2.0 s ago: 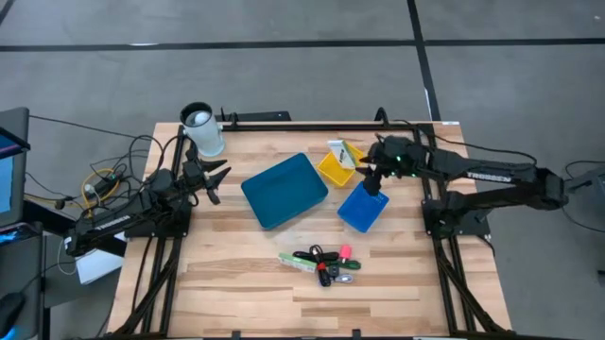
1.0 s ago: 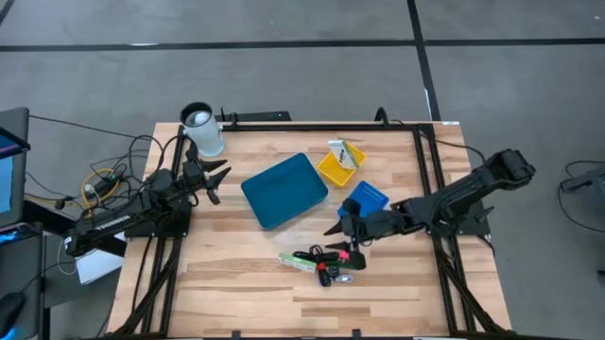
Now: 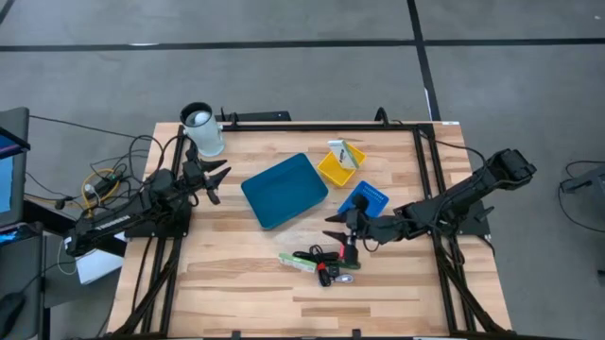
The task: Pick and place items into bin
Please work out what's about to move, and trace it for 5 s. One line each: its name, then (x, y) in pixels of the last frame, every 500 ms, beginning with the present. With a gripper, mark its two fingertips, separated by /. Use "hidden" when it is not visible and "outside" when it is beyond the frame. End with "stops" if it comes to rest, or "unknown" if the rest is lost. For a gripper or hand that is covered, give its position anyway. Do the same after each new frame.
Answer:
robot's right gripper: (323, 231)/(325, 220) (325, 231)/(328, 220) (327, 239)/(330, 229) (324, 258)/(326, 247) (324, 270)/(325, 259) (324, 268)/(326, 257) (320, 267)/(322, 256) (319, 264)/(321, 253) stops

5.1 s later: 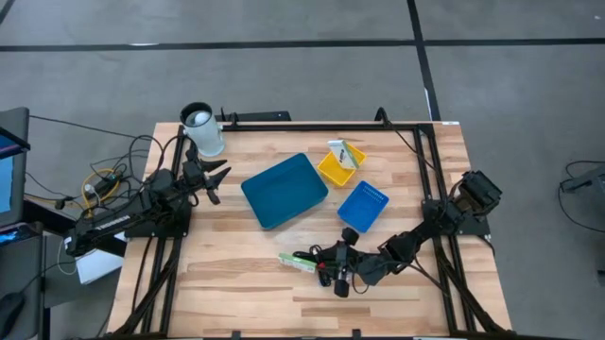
green and white carton: (298, 263) (298, 263) (298, 263) (298, 263) (298, 263) (298, 262) (297, 262) (295, 260) (292, 256) (294, 240) (310, 201)
robot's right gripper: (315, 267)/(317, 254) (315, 269)/(317, 256) (310, 272)/(312, 258) (310, 270)/(312, 257) (309, 269)/(311, 258) (309, 266)/(311, 257) (309, 262)/(310, 259) (307, 262)/(308, 259) (305, 257)/(305, 254) (306, 246)/(307, 243) (328, 204)/(329, 202)

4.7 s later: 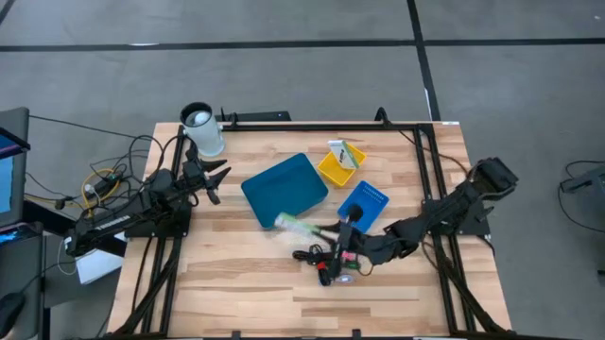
green and white carton: (297, 227) (320, 183) (332, 162) (338, 151) (340, 153) (340, 156) (340, 159) stops
robot's right gripper: (313, 230)/(314, 227) (334, 192)/(335, 190) (339, 168)/(341, 166) (344, 155)/(346, 153) (346, 159)/(348, 158) (348, 163)/(350, 162) (347, 164)/(349, 162) (347, 164)/(349, 162) (346, 163)/(350, 160) (346, 163)/(349, 160) (343, 168)/(346, 165)

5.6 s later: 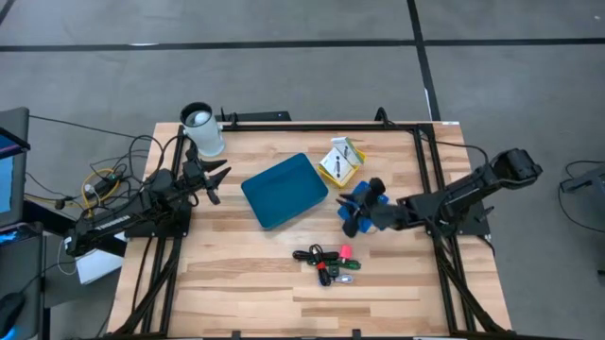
robot's right gripper: (336, 200)/(338, 197) (333, 237)/(335, 233) (331, 233)/(332, 229) (331, 247)/(332, 242) (337, 253)/(337, 243) (340, 257)/(341, 246) (347, 259)/(349, 249) (350, 259)/(351, 248) (346, 260)/(348, 249) (344, 260)/(342, 248) (344, 249)/(338, 238)

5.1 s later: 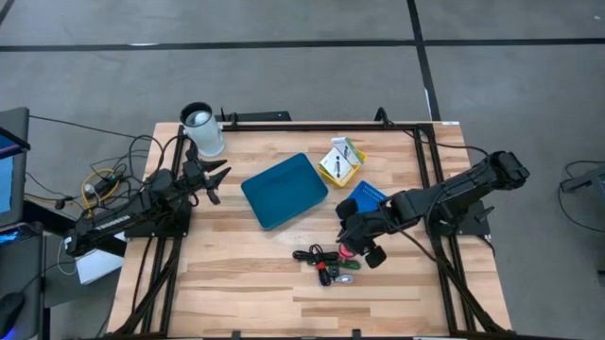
robot's right gripper: (345, 248)/(339, 237) (356, 247)/(349, 237) (364, 253)/(355, 244) (362, 248)/(353, 241) (354, 248)/(345, 242) (351, 249)/(342, 244) (354, 251)/(344, 247) stops

